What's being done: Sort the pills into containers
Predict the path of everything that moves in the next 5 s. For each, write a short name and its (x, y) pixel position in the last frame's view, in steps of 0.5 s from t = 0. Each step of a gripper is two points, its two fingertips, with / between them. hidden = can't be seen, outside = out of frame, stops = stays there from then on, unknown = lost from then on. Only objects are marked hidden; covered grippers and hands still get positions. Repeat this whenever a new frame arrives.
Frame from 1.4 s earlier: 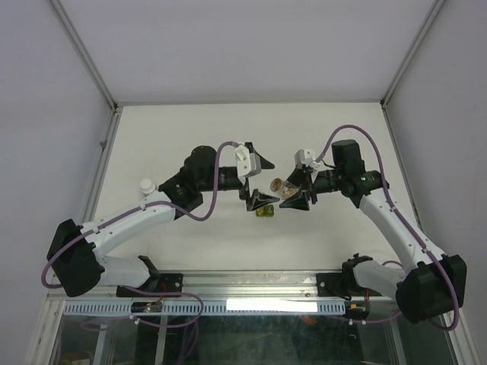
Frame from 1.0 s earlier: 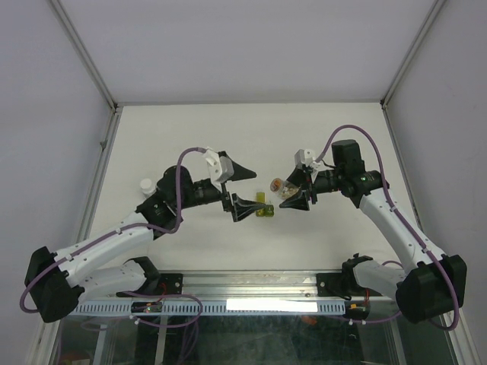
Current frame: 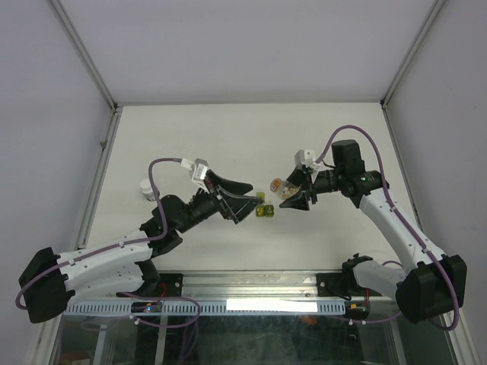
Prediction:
robot's left gripper: (252, 185)/(262, 197) (265, 175)/(285, 184) (273, 179)/(286, 186) (277, 183)/(285, 188) (275, 177)/(279, 203) (256, 167)/(266, 193) (261, 177)/(279, 187) (269, 179)/(283, 186) (276, 184)/(284, 189) (278, 178)/(281, 198) (254, 170)/(265, 193)

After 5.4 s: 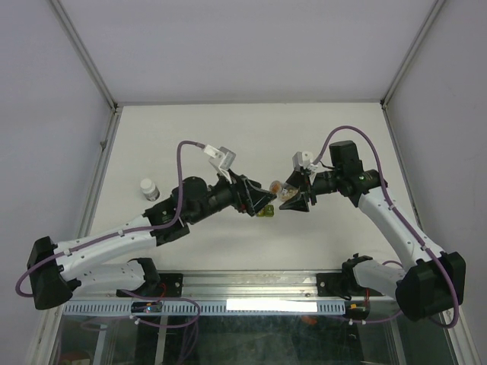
robot's left gripper: (260, 184)/(275, 193) (272, 182)/(284, 187) (276, 185)/(284, 192) (270, 172)/(277, 204) (254, 173)/(268, 188) (268, 181)/(283, 189) (276, 184)/(283, 190) (269, 182)/(276, 212) (264, 178)/(277, 191) (272, 181)/(286, 188) (279, 184)/(286, 192)

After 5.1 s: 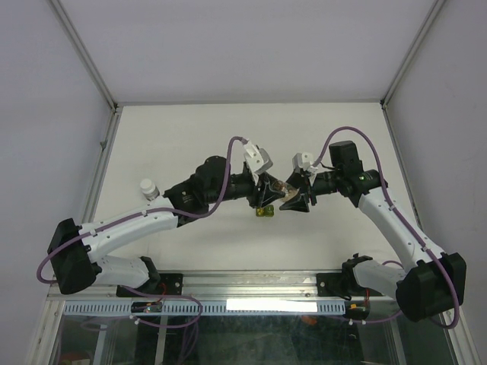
clear pill bottle: (285, 190) (285, 190) (285, 190) (285, 190) (285, 190) (285, 190) (286, 191) (283, 191) (261, 179) (243, 139) (246, 133)
robot's left gripper: (280, 185)/(285, 194) (262, 170)/(272, 199) (269, 171)/(285, 188) (273, 176)/(287, 187) (278, 178)/(288, 185) (278, 180)/(288, 187) (280, 183)/(288, 191) (280, 184)/(286, 193) (250, 171)/(258, 177) (238, 131)/(247, 134) (240, 119)/(256, 127)
robot's right gripper: (280, 206)/(278, 191) (280, 205)/(278, 191) (280, 205)/(278, 191) (280, 205)/(278, 191) (280, 205)/(278, 191) (280, 205)/(278, 191) (280, 206)/(278, 191) (280, 211)/(278, 184) (283, 205)/(283, 178) (284, 196)/(287, 170) (284, 195)/(288, 169)

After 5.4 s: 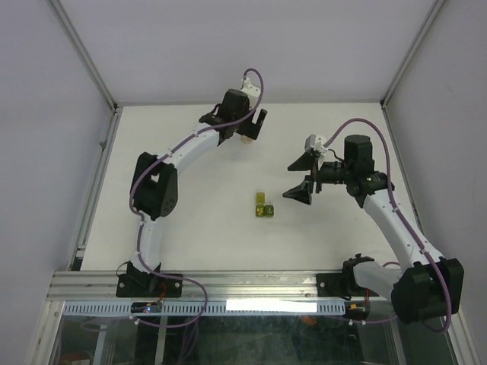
robot's left gripper: (239, 121)/(259, 130) (235, 179)/(247, 192) (237, 189)/(247, 192) (242, 182)/(250, 183) (250, 188)/(256, 189) (254, 192)/(259, 193) (262, 201)/(264, 203) (264, 206)/(264, 207) (263, 203)/(264, 204) (265, 207)/(265, 207) (252, 188)/(261, 193)
robot's right gripper: (283, 193)/(288, 168) (278, 186)/(284, 178) (269, 206)/(276, 201) (268, 209)/(273, 205) (268, 209)/(272, 206) (268, 207)/(271, 205) (267, 207)/(271, 205) (267, 207)/(270, 204) (267, 207)/(270, 204) (267, 206)/(270, 204) (267, 203)/(276, 196)

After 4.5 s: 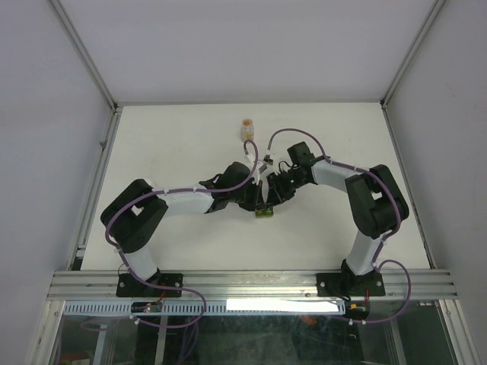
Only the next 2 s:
robot's left gripper: (265, 207)/(265, 207) (249, 186)/(260, 192) (201, 135)/(223, 148) (189, 114)/(209, 136) (193, 119)/(212, 140)
robot's right gripper: (267, 206)/(270, 204) (269, 200)/(278, 193) (301, 152)/(321, 127) (336, 123)/(372, 96) (346, 114)/(383, 99)

